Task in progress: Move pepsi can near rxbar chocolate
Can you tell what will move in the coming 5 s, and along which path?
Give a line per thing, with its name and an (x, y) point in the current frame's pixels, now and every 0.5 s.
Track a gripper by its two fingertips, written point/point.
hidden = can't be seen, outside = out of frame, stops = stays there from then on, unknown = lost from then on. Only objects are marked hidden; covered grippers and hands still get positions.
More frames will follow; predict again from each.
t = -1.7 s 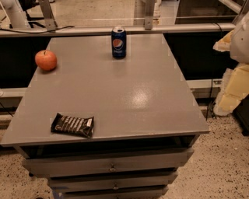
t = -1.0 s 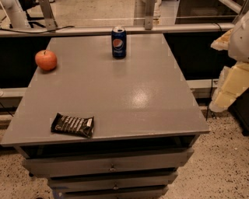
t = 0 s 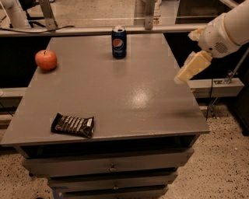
blue pepsi can: (119, 43) (119, 43) (119, 43) (119, 43) (119, 43) (119, 43) (119, 43) (118, 43) (119, 42) (122, 43) (126, 46)
white robot gripper with yellow fingers: (177, 80)/(189, 35) (164, 69)/(181, 30) (150, 58)/(173, 24) (143, 59)/(166, 27) (126, 58)/(150, 31) (112, 56)/(135, 34) (103, 56)/(126, 35) (104, 51)/(117, 36) (107, 49)/(114, 38) (110, 50)/(117, 39) (113, 53)/(120, 41)

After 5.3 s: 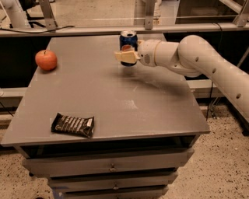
blue pepsi can: (128, 49) (126, 56) (122, 65) (113, 76) (100, 84) (94, 91) (93, 96) (93, 97) (91, 97) stops
white robot gripper with yellow fingers: (116, 56)/(122, 43) (113, 64)/(119, 50) (109, 74)/(116, 59) (98, 85)/(106, 69) (84, 93)/(93, 76) (78, 100)/(87, 83) (77, 105)/(85, 88) (76, 106)/(85, 89) (75, 109)/(90, 84) (74, 117)/(101, 81) (74, 118)/(105, 78)

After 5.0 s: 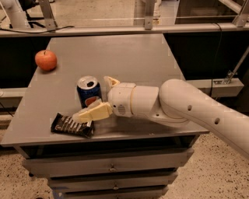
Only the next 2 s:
white robot gripper with yellow fingers: (74, 118)/(105, 78) (96, 101)/(124, 61) (116, 85)/(142, 45) (134, 70)/(159, 30) (153, 56)/(175, 15)

